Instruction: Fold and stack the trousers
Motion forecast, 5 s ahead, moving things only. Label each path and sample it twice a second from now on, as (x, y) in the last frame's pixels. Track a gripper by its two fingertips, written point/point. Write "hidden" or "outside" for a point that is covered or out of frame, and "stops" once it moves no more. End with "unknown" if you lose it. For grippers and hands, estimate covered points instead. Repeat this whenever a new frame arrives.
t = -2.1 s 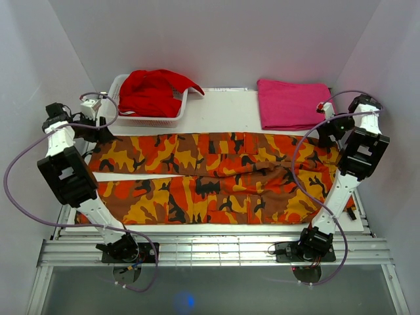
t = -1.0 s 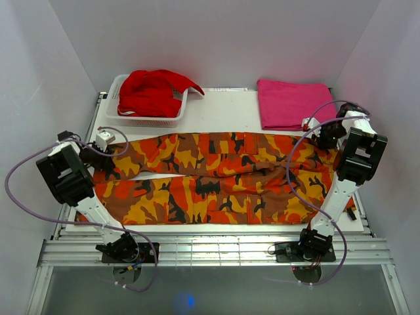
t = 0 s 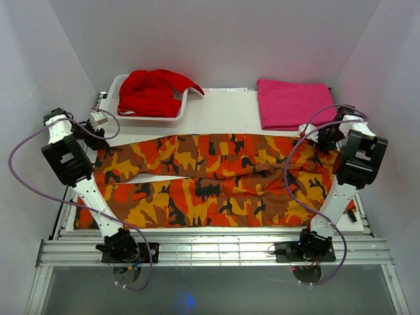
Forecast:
orange camouflage trousers: (217, 182) (217, 183) (217, 183) (216, 184) (215, 178) (214, 187) (214, 197) (212, 195) (206, 175) (213, 181) (214, 182)
robot's left gripper: (105, 139)/(110, 146) (111, 147)/(112, 150) (111, 153)/(111, 154) (108, 146)/(108, 146) (95, 133)/(95, 133) (79, 140)/(79, 140) (93, 213)/(93, 213) (95, 202)/(95, 202) (92, 149)/(92, 149) (82, 169)/(82, 169) (88, 194)/(91, 196)
robot's right gripper: (319, 149)/(319, 149) (319, 150)/(319, 149) (319, 150)/(320, 149) (320, 147)/(320, 146) (331, 133)/(331, 133) (344, 152)/(344, 151) (338, 211)/(338, 211) (332, 210)/(332, 210) (336, 182)/(336, 181) (333, 196)/(333, 196) (334, 204)/(334, 203)

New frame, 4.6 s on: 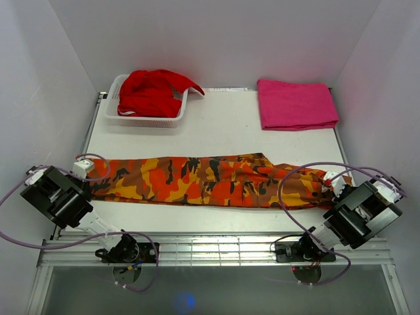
orange camouflage trousers: (215, 182) (214, 182) (213, 182) (208, 181) (204, 180) (203, 180) (203, 180) (203, 180) (203, 180) (203, 177) (203, 175)
robot's left gripper: (88, 194)/(91, 196) (69, 170)/(80, 178) (114, 179)/(123, 184) (102, 180)/(110, 183) (103, 171)/(113, 176) (135, 173)/(143, 180) (142, 179)/(150, 186) (143, 178)/(151, 184) (143, 178)/(151, 184) (144, 176)/(148, 179) (145, 175)/(151, 180)
robot's right gripper: (334, 204)/(334, 203) (345, 197)/(356, 178) (350, 193)/(362, 173) (340, 187)/(353, 176) (328, 189)/(341, 187) (315, 195)/(330, 197) (313, 207)/(330, 215) (308, 209)/(321, 221) (322, 207)/(324, 208) (333, 185)/(334, 185) (324, 192)/(338, 196)

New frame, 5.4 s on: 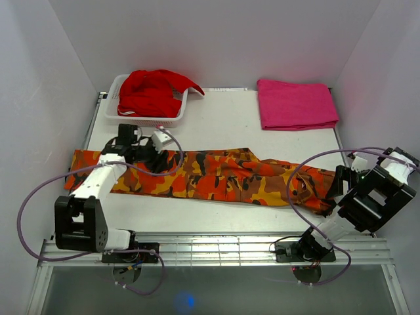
robot's left gripper: (165, 159)/(171, 168) (260, 175)/(259, 190) (292, 189)/(287, 207) (302, 192)/(297, 208) (305, 193)/(303, 199) (303, 184)/(303, 184) (302, 169)/(302, 169) (301, 164)/(301, 164) (294, 151)/(294, 151) (291, 145)/(291, 145) (291, 144)/(291, 144)
robot's right gripper: (326, 197)/(341, 203) (319, 202)/(331, 211) (321, 200)/(322, 201) (322, 191)/(322, 191) (319, 187)/(319, 187) (324, 177)/(335, 185) (318, 174)/(326, 184) (315, 162)/(318, 173) (318, 155)/(321, 168) (319, 162)/(319, 164) (310, 168)/(311, 168)

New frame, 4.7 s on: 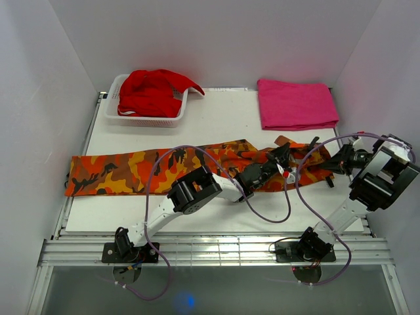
robot's left gripper: (291, 144)/(291, 144) (291, 145)/(291, 145) (284, 153)/(289, 165) (279, 141)/(288, 161) (253, 145)/(261, 165) (285, 158)/(285, 180) (309, 169)/(306, 189) (303, 173)/(303, 173) (308, 170)/(308, 170) (295, 169)/(295, 169) (292, 145)/(292, 145)
robot's right gripper: (319, 166)/(319, 167) (310, 164)/(310, 165) (303, 162)/(304, 166) (303, 158)/(305, 168) (305, 161)/(305, 174) (303, 163)/(303, 176) (299, 164)/(299, 176) (296, 168)/(297, 179) (299, 168)/(300, 177) (297, 169)/(298, 178) (298, 175)/(301, 182)

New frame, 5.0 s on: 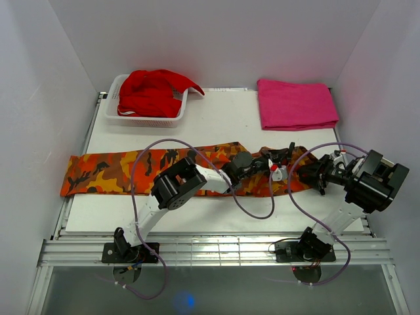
robot's left gripper: (289, 151)/(289, 151) (299, 132)/(299, 132) (299, 161)/(299, 161) (301, 169)/(301, 169) (301, 169)/(301, 169) (301, 169)/(301, 169) (301, 169)/(301, 169) (299, 169)/(300, 173) (270, 158)/(274, 175) (168, 152)/(178, 155) (155, 172)/(164, 172)
robot's right gripper: (298, 170)/(300, 178) (296, 178)/(298, 184) (294, 179)/(295, 185) (301, 177)/(303, 183) (310, 170)/(312, 178) (306, 169)/(306, 174) (305, 166)/(305, 172) (304, 169)/(304, 169) (312, 164)/(312, 164) (318, 173)/(318, 173) (322, 182)/(322, 182)

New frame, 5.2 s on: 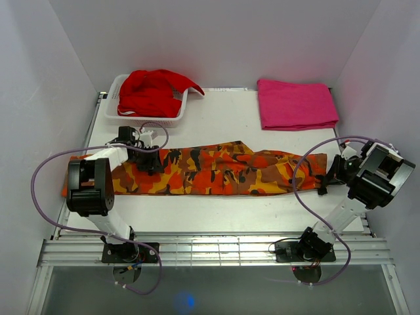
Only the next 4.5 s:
orange camouflage trousers: (196, 171) (196, 171) (196, 171) (196, 171) (197, 171) (199, 169) (204, 168) (217, 168) stops
robot's left gripper: (155, 172)/(163, 172) (161, 169)/(171, 174) (221, 126)/(228, 133) (236, 144)/(242, 150) (240, 141)/(240, 141) (234, 130)/(234, 130) (234, 124)/(239, 128) (196, 119)/(209, 126) (152, 165)/(165, 163) (115, 165)/(128, 159)
robot's right gripper: (322, 184)/(322, 184) (320, 180)/(329, 184) (313, 159)/(314, 159) (308, 179)/(308, 179) (308, 178)/(308, 178) (308, 177)/(308, 177) (308, 177)/(308, 177) (329, 182)/(337, 182) (284, 165)/(293, 162) (288, 172)/(298, 169)

